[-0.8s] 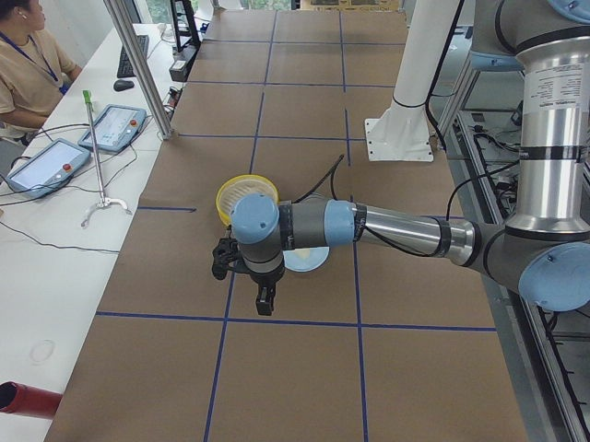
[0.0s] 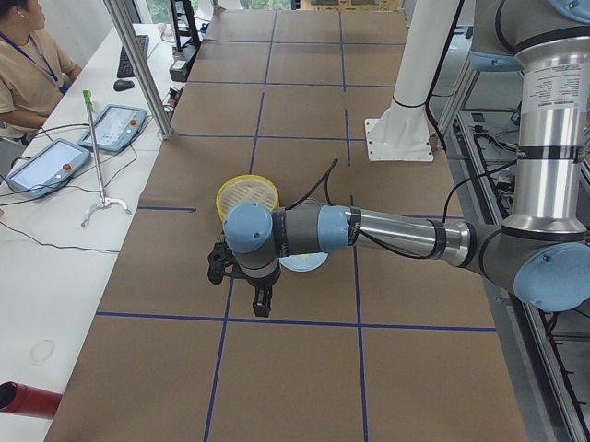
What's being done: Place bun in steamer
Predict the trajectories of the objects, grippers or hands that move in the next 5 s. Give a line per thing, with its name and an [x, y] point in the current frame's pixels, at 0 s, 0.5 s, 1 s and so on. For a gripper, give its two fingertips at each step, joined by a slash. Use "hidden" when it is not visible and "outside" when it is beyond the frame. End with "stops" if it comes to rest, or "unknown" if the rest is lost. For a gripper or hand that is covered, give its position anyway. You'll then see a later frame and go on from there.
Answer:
small pale bun: hidden hidden hidden hidden [301, 250] [301, 250] [301, 250] [301, 250] [292, 241] [275, 223] [259, 206]
black robot gripper: [261, 316]/[264, 302] [247, 310]/[251, 296] [253, 292]/[257, 279] [265, 270]/[269, 259] [277, 254]/[282, 243] [288, 255]/[291, 244] [291, 254]/[294, 245] [295, 253]/[297, 246] [289, 244]/[291, 237] [274, 228]/[275, 221] [259, 211]/[260, 204]

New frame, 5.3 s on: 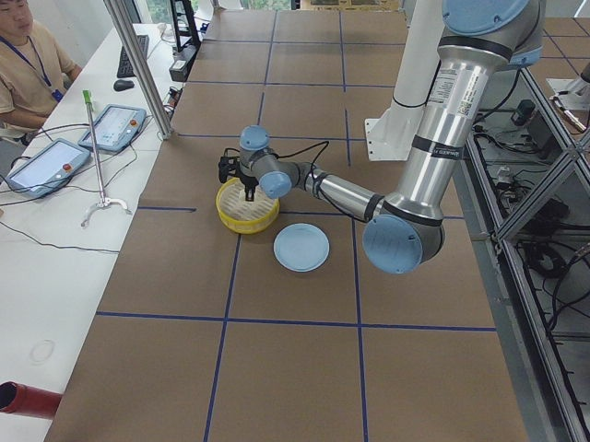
black robot gripper: [249, 201]/[250, 193] [250, 203]/[250, 195] [250, 204]/[251, 196] [251, 206]/[252, 198] [248, 207]/[249, 197] [244, 207]/[246, 196] [243, 255]/[246, 243] [242, 304]/[245, 290] [248, 332]/[251, 317] [261, 339]/[264, 323] [268, 340]/[270, 324]

